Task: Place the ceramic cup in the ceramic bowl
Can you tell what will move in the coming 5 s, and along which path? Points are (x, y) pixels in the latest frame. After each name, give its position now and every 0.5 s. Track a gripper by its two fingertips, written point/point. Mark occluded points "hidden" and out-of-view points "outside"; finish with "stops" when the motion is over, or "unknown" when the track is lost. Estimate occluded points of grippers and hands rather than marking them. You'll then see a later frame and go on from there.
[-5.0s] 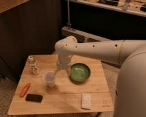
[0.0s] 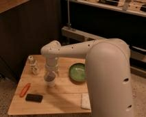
translucent white cup: (50, 79) (52, 78) (54, 77) (56, 76) (58, 75) (61, 73) (63, 72) (65, 71) (67, 70) (69, 69) (71, 68)
green ceramic bowl: (80, 73) (81, 73) (81, 73) (82, 73) (83, 72) (84, 72) (84, 72) (85, 72) (86, 72) (87, 72) (87, 72)
robot's right gripper: (45, 76)/(58, 75) (45, 77)/(57, 75) (45, 77)/(57, 75) (45, 77)/(57, 75) (45, 77)/(57, 75) (45, 76)/(57, 75) (47, 76)/(55, 75) (52, 74)/(56, 73) (58, 70)/(61, 70) (68, 66)/(71, 66) (73, 64)/(77, 64)

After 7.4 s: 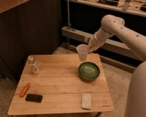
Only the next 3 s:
translucent white cup: (83, 52) (87, 58) (91, 63) (90, 65) (89, 67) (89, 69) (86, 68)
robot's right gripper: (87, 50)/(90, 51) (93, 56)/(95, 58) (96, 60)/(99, 63) (92, 61)/(93, 62) (92, 63)/(93, 63) (89, 63)/(95, 66) (86, 62)/(95, 67)

